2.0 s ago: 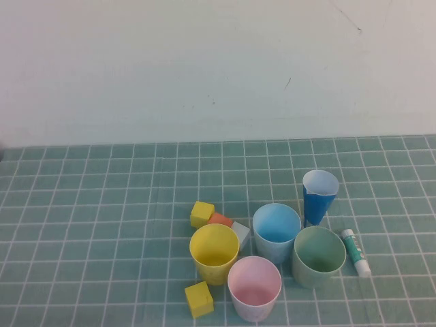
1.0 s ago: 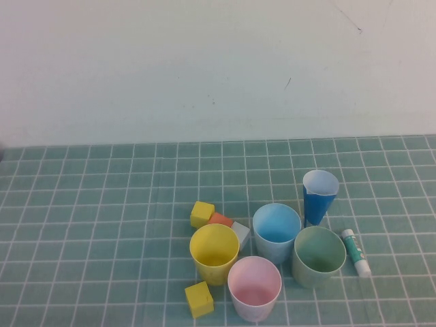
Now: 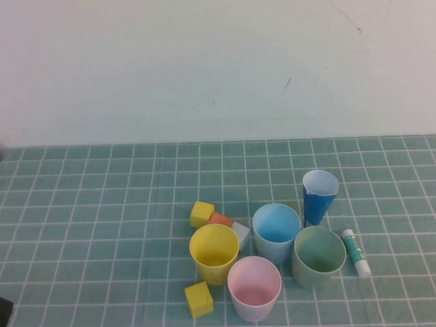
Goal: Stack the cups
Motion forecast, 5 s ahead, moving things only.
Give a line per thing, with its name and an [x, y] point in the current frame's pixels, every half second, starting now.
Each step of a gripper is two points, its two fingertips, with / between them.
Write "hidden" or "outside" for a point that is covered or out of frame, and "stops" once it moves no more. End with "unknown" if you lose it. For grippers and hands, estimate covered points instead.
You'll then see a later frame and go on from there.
yellow cup: [215, 254] [215, 254] [215, 254] [215, 254] [215, 254] [218, 256] [210, 220] [260, 264] [255, 281] stops
robot's left gripper: [8, 308]/[8, 308] [35, 290]/[35, 290] [84, 223]/[84, 223] [175, 220]/[175, 220] [195, 224]/[222, 236] [202, 247]/[208, 250] [193, 202]/[194, 202] [242, 239]/[242, 239] [235, 236]/[246, 246] [215, 188]/[215, 189] [129, 269]/[130, 269]

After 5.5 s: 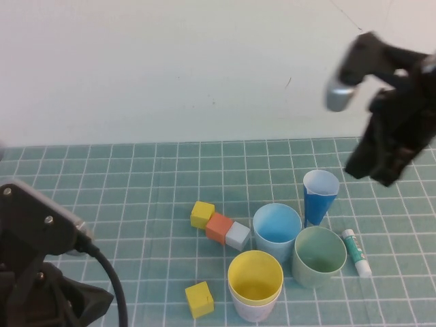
light blue cup: [277, 234] [277, 234] [277, 234] [271, 228] [258, 165] [259, 206] [269, 222] [283, 220] [297, 229] [310, 238] [314, 252]
robot's left gripper: [103, 303]/[104, 304] [97, 299]/[97, 299] [91, 293]/[91, 293] [87, 289]/[88, 289] [84, 289]/[85, 289] [75, 287]/[75, 287] [72, 286]/[73, 286] [70, 287]/[70, 287] [70, 287]/[70, 287] [64, 294]/[64, 294] [63, 294]/[63, 294]
robot's right gripper: [351, 170]/[351, 170] [274, 204]/[283, 184] [255, 237]/[265, 216] [255, 245]/[262, 233] [243, 180]/[243, 179] [240, 226]/[241, 224] [245, 248]/[246, 246] [295, 227]/[296, 225] [301, 221]/[302, 219] [294, 234]/[296, 233] [300, 241]/[312, 224]

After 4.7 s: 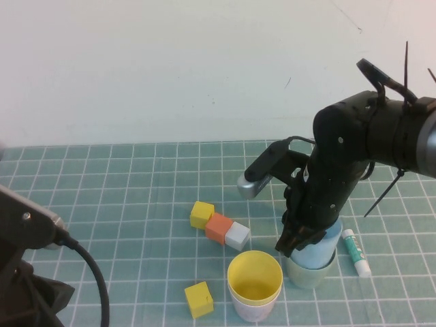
light blue cup: [315, 242] [313, 252] [312, 251] [317, 238] [326, 218] [301, 232] [253, 269] stops
green cup: [311, 258] [312, 257] [311, 256] [314, 243] [320, 222] [296, 236] [253, 275] stops
robot's left gripper: [63, 294]/[63, 294] [64, 293]/[64, 293] [70, 286]/[71, 286] [71, 286]/[71, 286] [71, 286]/[71, 286] [69, 284]/[70, 285] [65, 280]/[65, 280] [50, 307]/[50, 307] [23, 291]/[23, 291] stops
robot's right gripper: [295, 244]/[299, 238] [320, 226]/[335, 211] [330, 237]/[347, 225] [320, 266]/[333, 257] [339, 236]/[341, 233] [287, 226]/[288, 223] [275, 248]/[282, 235] [272, 160]/[273, 159] [305, 174]/[305, 174] [365, 212]/[365, 212] [412, 209]/[412, 209]

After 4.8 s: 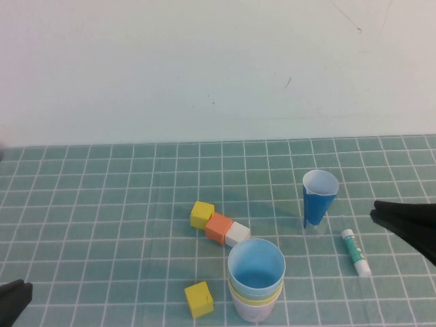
robot's left gripper: [22, 291]/[23, 291] [22, 291]/[23, 291] [22, 292]/[22, 292] [22, 292]/[22, 292] [22, 292]/[22, 292] [22, 292]/[22, 292] outside outside outside outside outside
robot's right gripper: [375, 213]/[375, 213] outside outside outside outside stops

